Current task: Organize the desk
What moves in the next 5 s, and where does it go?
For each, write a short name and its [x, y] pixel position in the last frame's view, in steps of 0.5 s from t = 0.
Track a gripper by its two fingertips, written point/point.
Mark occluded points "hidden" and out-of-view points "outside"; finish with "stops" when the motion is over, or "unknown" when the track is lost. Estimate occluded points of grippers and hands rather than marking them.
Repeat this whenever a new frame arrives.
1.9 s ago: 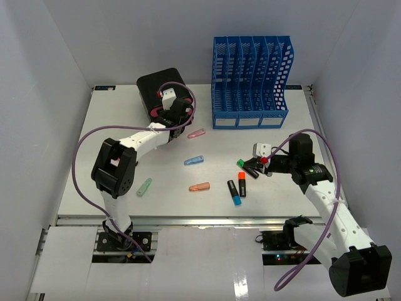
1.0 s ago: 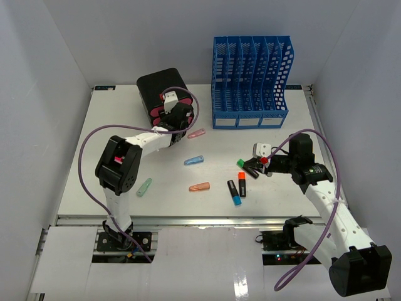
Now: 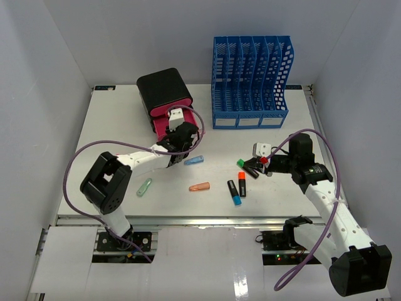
black highlighter with green cap: [248, 169] [248, 169] [248, 169] [248, 169] [247, 167] [232, 148] hidden hidden [182, 134] stops
robot's left gripper: [176, 138]/[183, 136] [172, 145]/[191, 141] [175, 149]/[194, 148] [161, 168]/[178, 168] [153, 175]/[170, 174] [150, 177]/[166, 173] [142, 179]/[157, 170] [144, 182]/[158, 171] [136, 165]/[150, 151] [123, 157]/[135, 143] [125, 167]/[134, 156]
robot's right gripper: [243, 164]/[243, 163] [243, 167]/[244, 160] [242, 164]/[247, 152] [252, 176]/[258, 167] [247, 172]/[250, 168] [233, 152]/[235, 147] [185, 118]/[186, 113] [183, 132]/[185, 118] [225, 125]/[230, 111] [242, 158]/[248, 144] [244, 156]/[250, 142]

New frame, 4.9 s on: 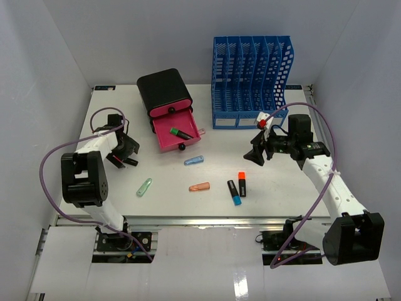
black highlighter with pink cap: [127, 160] [127, 160] hidden [185, 121] [186, 129] [187, 131] stops
black highlighter with orange cap: [242, 184] [242, 184] [242, 184] [242, 184] [242, 184] [242, 184] [242, 184] [245, 183] [243, 163] hidden hidden
robot's left gripper: [123, 166]/[135, 153] [127, 163]/[130, 159] [149, 136]/[154, 134] [179, 129]/[182, 125] [184, 128]/[192, 115] [182, 127]/[193, 117] [163, 156]/[176, 155] [159, 170]/[173, 168] [163, 181]/[175, 178] [164, 186]/[175, 182] [164, 188]/[175, 184]
robot's right gripper: [243, 156]/[250, 142] [246, 155]/[253, 142] [246, 158]/[253, 145] [248, 158]/[254, 146] [248, 158]/[254, 145] [240, 172]/[244, 159] [239, 181]/[250, 172] [240, 180]/[245, 177] [239, 166]/[242, 162] [186, 122]/[187, 116] [176, 124]/[178, 111]

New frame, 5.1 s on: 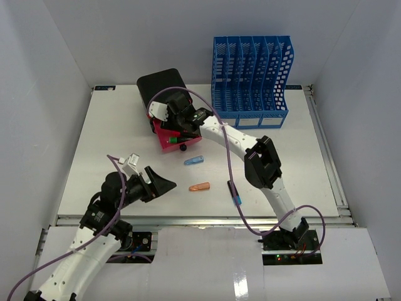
black highlighter with blue cap: [234, 193] [234, 193] [234, 193] [234, 193] [234, 193] [214, 168] [194, 143] [181, 126] [179, 128] stops
robot's left gripper: [165, 189]/[176, 184] [179, 192]/[191, 187] [207, 191]/[223, 186] [225, 185]/[241, 182] [230, 193]/[240, 191] [225, 193]/[231, 192] [196, 146]/[201, 142] [177, 127]/[180, 121] [171, 131]/[173, 119] [173, 125]/[180, 112] [144, 134]/[164, 132]
robot's right gripper: [175, 124]/[178, 110] [220, 128]/[228, 112] [251, 159]/[261, 146] [256, 156]/[267, 144] [259, 154]/[271, 143] [260, 154]/[271, 143] [259, 155]/[270, 144] [258, 158]/[269, 147] [258, 158]/[269, 147] [254, 169]/[261, 155] [226, 176]/[221, 158]

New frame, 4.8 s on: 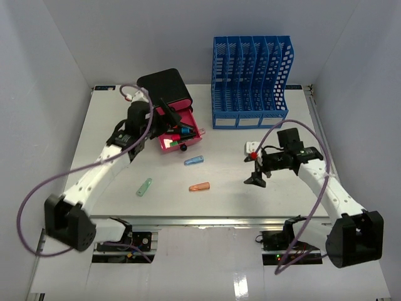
pink drawer with black knob: [177, 130] [177, 130] [177, 130] [175, 123] [172, 116] [170, 112] [170, 112] [170, 112] [170, 112] [171, 110] [172, 108]
black highlighter with pink cap: [184, 136] [184, 136] [184, 135] [180, 126] hidden hidden hidden hidden hidden hidden hidden
black highlighter with orange cap: [182, 125] [182, 125] [182, 125] [177, 118] hidden hidden hidden hidden hidden hidden hidden
black highlighter with blue cap: [177, 130] [177, 130] [177, 130] [174, 122] hidden hidden hidden hidden hidden hidden hidden
translucent blue mini pen: [194, 161] hidden hidden hidden [194, 150] stops
robot's left gripper: [163, 126]/[179, 117] [137, 145]/[157, 145] [123, 152]/[144, 151] [121, 153]/[142, 151] [121, 153]/[142, 151] [123, 153]/[143, 151] [124, 154]/[144, 152] [124, 154]/[145, 152] [125, 154]/[145, 152] [127, 154]/[147, 152] [144, 156]/[160, 152]
robot's right gripper: [244, 181]/[244, 161] [201, 159]/[200, 156] [189, 160]/[188, 157] [184, 147]/[183, 138] [177, 134]/[176, 122] [178, 125]/[179, 109] [179, 119]/[182, 102] [183, 131]/[182, 128] [177, 130]/[176, 128] [173, 128]/[174, 117] [179, 139]/[178, 128]

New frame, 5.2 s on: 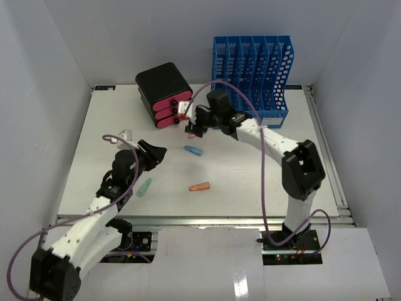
pink drawer with black knob: [174, 117] [174, 117] [174, 117] [174, 117] [174, 117] [173, 123] [172, 129] stops
robot's left gripper: [158, 153]/[165, 149] [177, 126]/[184, 119] [174, 130]/[182, 123] [172, 128]/[179, 120] [174, 123]/[179, 118] [173, 131]/[177, 127] [173, 143]/[178, 138] [170, 139]/[180, 131] [146, 148]/[162, 143] [141, 172]/[156, 165] [142, 177]/[159, 168]
robot's right gripper: [185, 131]/[187, 118] [232, 130]/[240, 118] [241, 138]/[247, 125] [241, 139]/[247, 126] [242, 139]/[248, 126] [242, 142]/[248, 128] [242, 144]/[247, 129] [223, 166]/[224, 150] [196, 166]/[202, 152] [190, 163]/[196, 151] [188, 154]/[194, 141]

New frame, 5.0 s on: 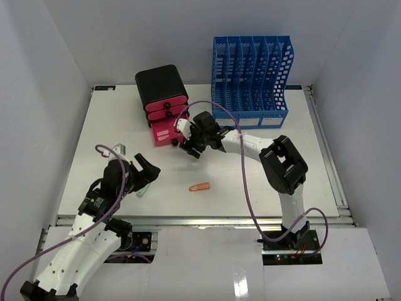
translucent blue mini pen: [194, 150] [193, 150] [193, 149] [180, 122] hidden [179, 135] stops
translucent green mini pen: [144, 187] [144, 187] hidden hidden [144, 187] [144, 187] [145, 187] [146, 188] [150, 189] [172, 152] [171, 124]
robot's left gripper: [142, 178]/[159, 169] [142, 181]/[158, 171] [141, 186]/[155, 174] [137, 197]/[152, 184] [134, 194]/[151, 182] [141, 169]/[158, 164] [138, 182]/[155, 182] [138, 184]/[153, 184] [146, 189]/[151, 188] [166, 152]/[169, 149] [167, 124]/[167, 119]
robot's right gripper: [188, 153]/[194, 140] [193, 154]/[198, 143] [195, 154]/[196, 150] [184, 127]/[185, 122] [178, 126]/[179, 120] [181, 133]/[183, 120] [207, 164]/[205, 147] [223, 162]/[222, 146] [227, 162]/[227, 146] [230, 170]/[230, 154] [231, 172]/[232, 156]

